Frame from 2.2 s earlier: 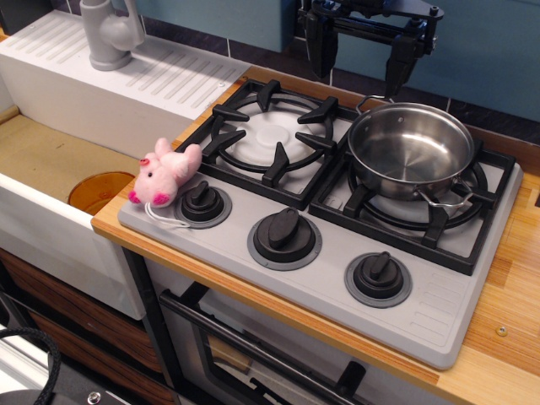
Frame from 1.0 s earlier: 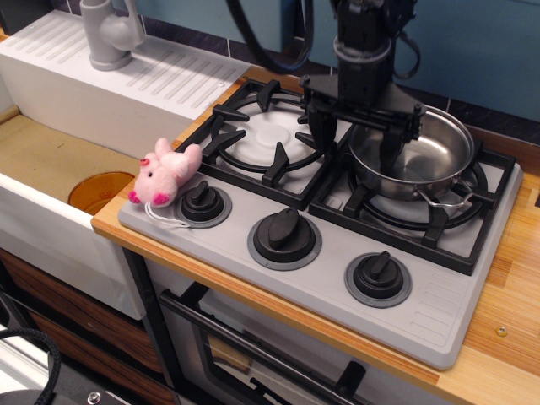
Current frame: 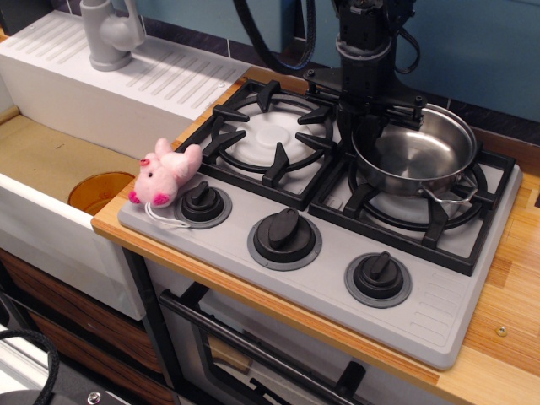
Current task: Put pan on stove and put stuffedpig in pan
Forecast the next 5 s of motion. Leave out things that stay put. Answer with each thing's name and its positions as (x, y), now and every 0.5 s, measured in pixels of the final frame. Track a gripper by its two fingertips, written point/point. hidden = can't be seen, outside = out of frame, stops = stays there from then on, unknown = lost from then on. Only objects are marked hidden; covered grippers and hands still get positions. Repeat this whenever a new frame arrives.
silver metal pan: (414, 150) (413, 136) (413, 105) (363, 68) (303, 55) (279, 78) (261, 103) (262, 113) stops
black robot gripper: (348, 149)/(364, 154) (345, 125)/(363, 128) (343, 84)/(363, 86) (297, 49)/(315, 52) (243, 42)/(257, 47) (223, 68)/(234, 73) (208, 87)/(224, 94) (198, 84)/(238, 102) (197, 74)/(243, 96) (197, 66)/(244, 90) (159, 80)/(209, 109)

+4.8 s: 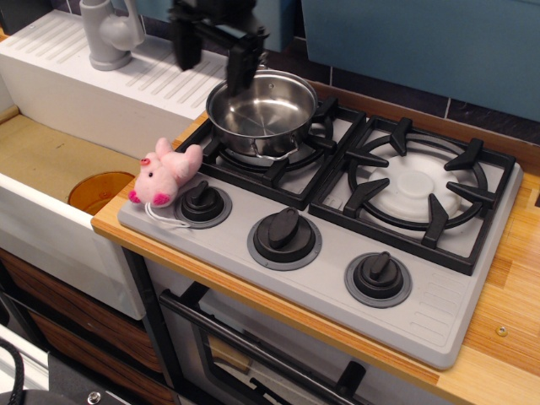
pink stuffed pig: (165, 175) (165, 175) (165, 176) (167, 178) (161, 174) (148, 159) (149, 132) (154, 78) (203, 82) (253, 86) (275, 100)
black robot gripper: (186, 68)/(236, 94) (118, 97)/(168, 132) (90, 159)/(142, 196) (111, 167)/(160, 205) (135, 163)/(177, 198) (152, 149)/(183, 175) (159, 122)/(181, 142) (167, 71)/(189, 91) (212, 73)/(239, 93) (258, 74)/(289, 95) (258, 62)/(303, 83)

